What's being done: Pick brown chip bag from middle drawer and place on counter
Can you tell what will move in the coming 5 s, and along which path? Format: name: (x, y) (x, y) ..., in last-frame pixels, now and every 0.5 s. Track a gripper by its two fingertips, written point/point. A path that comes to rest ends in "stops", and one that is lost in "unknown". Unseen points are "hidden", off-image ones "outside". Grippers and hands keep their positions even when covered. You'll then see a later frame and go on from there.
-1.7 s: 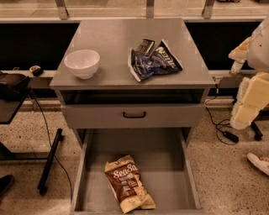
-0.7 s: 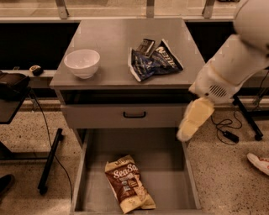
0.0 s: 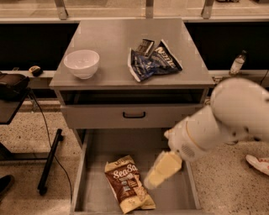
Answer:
brown chip bag: (128, 184) (128, 184) (128, 184) (128, 184) (128, 184) (128, 184) (128, 184) (127, 184) (121, 185) (119, 181) (128, 168)
robot gripper: (148, 186)/(165, 134) (142, 184)/(162, 137) (135, 185)/(154, 140) (126, 186)/(145, 144) (121, 189)/(141, 151) (119, 192)/(139, 159) (118, 196)/(135, 165) (116, 198)/(133, 172) (115, 190)/(126, 176) (118, 181)/(122, 175) (128, 170)/(131, 164)

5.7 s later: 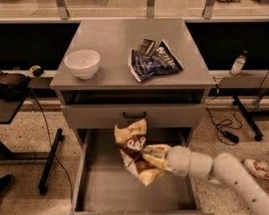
brown chip bag: (139, 152) (150, 128) (162, 107) (169, 95) (167, 78) (164, 59) (170, 34) (169, 11) (138, 2) (124, 2) (118, 2)
robot gripper: (141, 155)/(143, 150) (154, 129)/(156, 123) (165, 103)/(166, 96) (173, 91)/(175, 84) (171, 74)/(172, 67) (169, 54)/(170, 46) (173, 26)/(172, 19) (177, 9)/(175, 1) outside outside outside

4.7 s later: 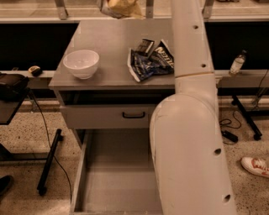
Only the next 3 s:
brown chip bag: (119, 2) (116, 4) (111, 9) (106, 18) (99, 30) stops
robot gripper: outside outside (103, 1)/(106, 0) (100, 11)/(103, 7) (95, 22)/(103, 16) (97, 27)/(117, 8) (112, 19)/(134, 0)

